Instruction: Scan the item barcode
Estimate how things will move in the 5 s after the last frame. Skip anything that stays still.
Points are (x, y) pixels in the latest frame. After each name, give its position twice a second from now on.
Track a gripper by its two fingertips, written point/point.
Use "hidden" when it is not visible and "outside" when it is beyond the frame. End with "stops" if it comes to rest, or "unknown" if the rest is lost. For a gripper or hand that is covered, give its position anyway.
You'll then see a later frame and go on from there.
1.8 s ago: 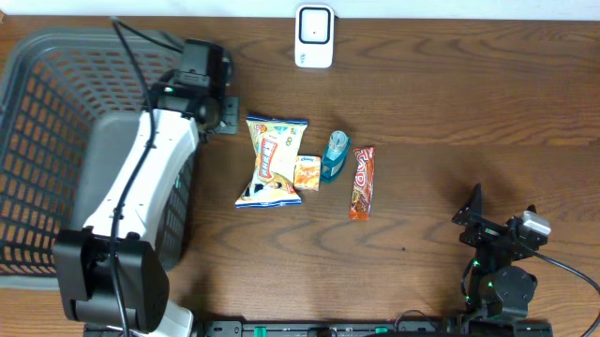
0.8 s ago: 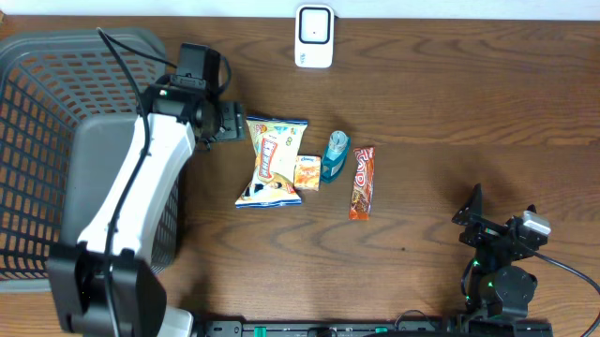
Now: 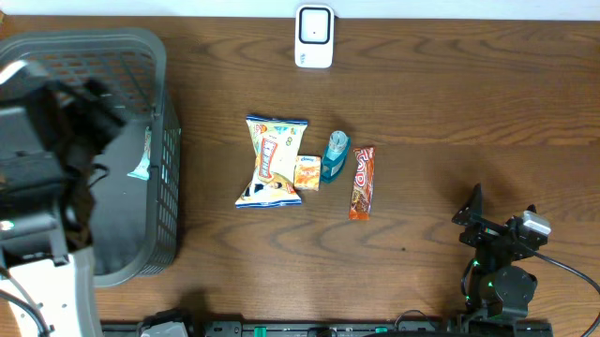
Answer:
light teal wipes pack: (144, 156) (144, 156) (144, 156) (144, 156) (142, 153) (142, 153) (142, 153) (142, 153) (142, 153) (124, 136) (103, 115)
robot's left gripper: (61, 132)/(105, 90) (28, 189)/(41, 133) (67, 204)/(68, 156) (88, 213)/(89, 170) (100, 184)/(114, 142) (105, 163)/(134, 132) (112, 153)/(146, 137) (133, 145)/(168, 140) (133, 147)/(170, 144) (129, 144)/(161, 144) (124, 150)/(134, 147)

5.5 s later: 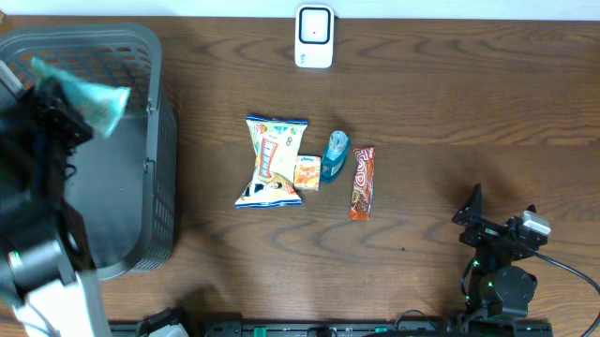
light teal wipes pack: (82, 95) (249, 153) (301, 229) (310, 233) stops
robot's left gripper: (45, 89)/(58, 82) (258, 145)/(268, 146) (296, 206)/(305, 207) (279, 214)/(323, 217) (247, 178)/(298, 179) (174, 219)/(224, 198) (159, 215)/(206, 188) (138, 61)/(204, 56) (62, 65)/(156, 66) outside/(78, 115) outside

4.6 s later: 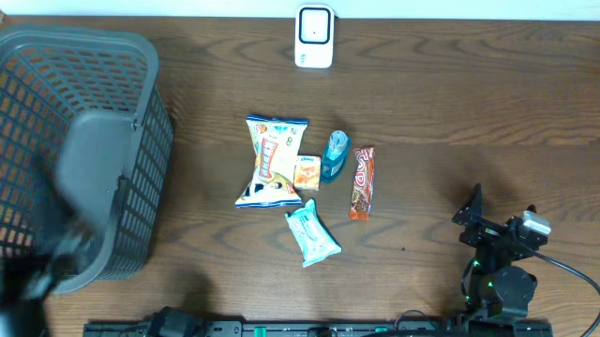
robot's left gripper: outside/(37, 159) outside outside outside (34, 224)/(114, 222) (116, 203)/(183, 210) (164, 194)/(219, 209) (131, 202)/(185, 194) (160, 202)/(210, 202) (176, 201)/(222, 203) (178, 193)/(223, 195)
robot's right gripper: (480, 186)/(528, 205) (480, 186)/(528, 205) (480, 186)/(528, 205) (480, 186)/(528, 205) (480, 186)/(528, 205) (483, 183)/(532, 202) (454, 187)/(502, 196) (433, 190)/(476, 192) (422, 194)/(463, 193) (417, 195)/(453, 193) (414, 195)/(449, 189)

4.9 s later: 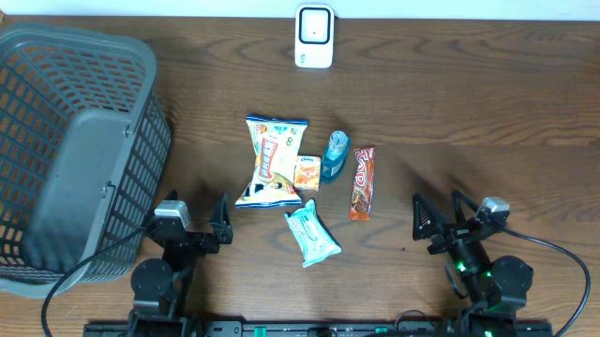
blue mouthwash bottle: (335, 156) (335, 156) (335, 156) (335, 156) (335, 156) (335, 156) (335, 156) (334, 157) (332, 152) (327, 142) (327, 142)
small orange tissue pack: (307, 173) (307, 173) (307, 173) (307, 173) (307, 173) (307, 173) (307, 173) (306, 172) (303, 168) (298, 163) (298, 163)
robot's right gripper: (416, 195)/(451, 192) (404, 203)/(436, 191) (402, 189)/(440, 182) (362, 169)/(387, 131) (364, 121)/(381, 61) (352, 158)/(344, 110) (349, 165)/(335, 123) (340, 170)/(327, 136) (334, 155)/(331, 144) (325, 143)/(327, 129) (317, 150)/(331, 114)

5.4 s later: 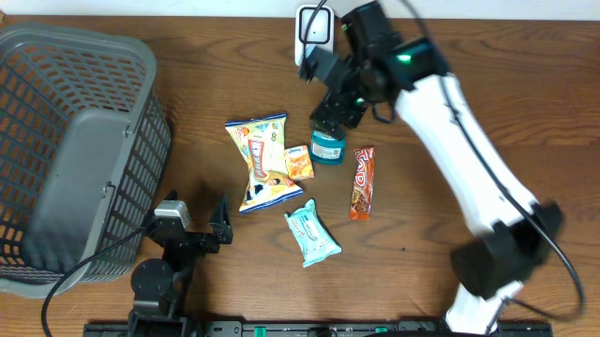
robot's right gripper: (315, 124)/(340, 84) (346, 106)/(383, 74) (383, 135)/(427, 105) (369, 145)/(409, 118) (335, 144)/(364, 114) (312, 140)/(337, 109) (310, 140)/(334, 111) (304, 144)/(326, 114) (311, 137)/(322, 121) (313, 133)/(319, 125) (311, 129)/(319, 123)

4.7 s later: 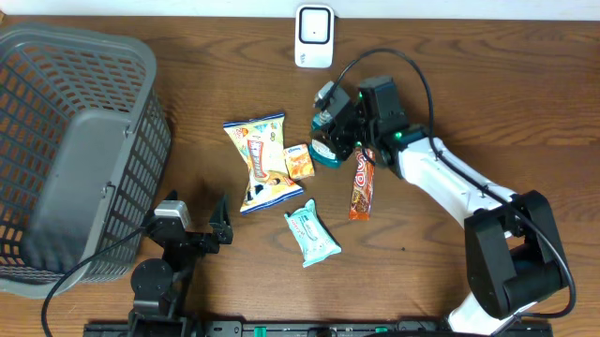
blue mouthwash bottle: (327, 140) (314, 140) (314, 151) (321, 127) hidden hidden (334, 10) (360, 27) (442, 79) (554, 147) hidden
robot's right gripper: (314, 132)/(321, 124) (303, 132)/(310, 125) (303, 150)/(307, 140) (306, 119)/(315, 108) (320, 85)/(330, 76) (305, 5)/outside (309, 12)/(314, 3) (322, 23)/(326, 13) (458, 53)/(468, 45) (575, 122)/(589, 119) (595, 153)/outside

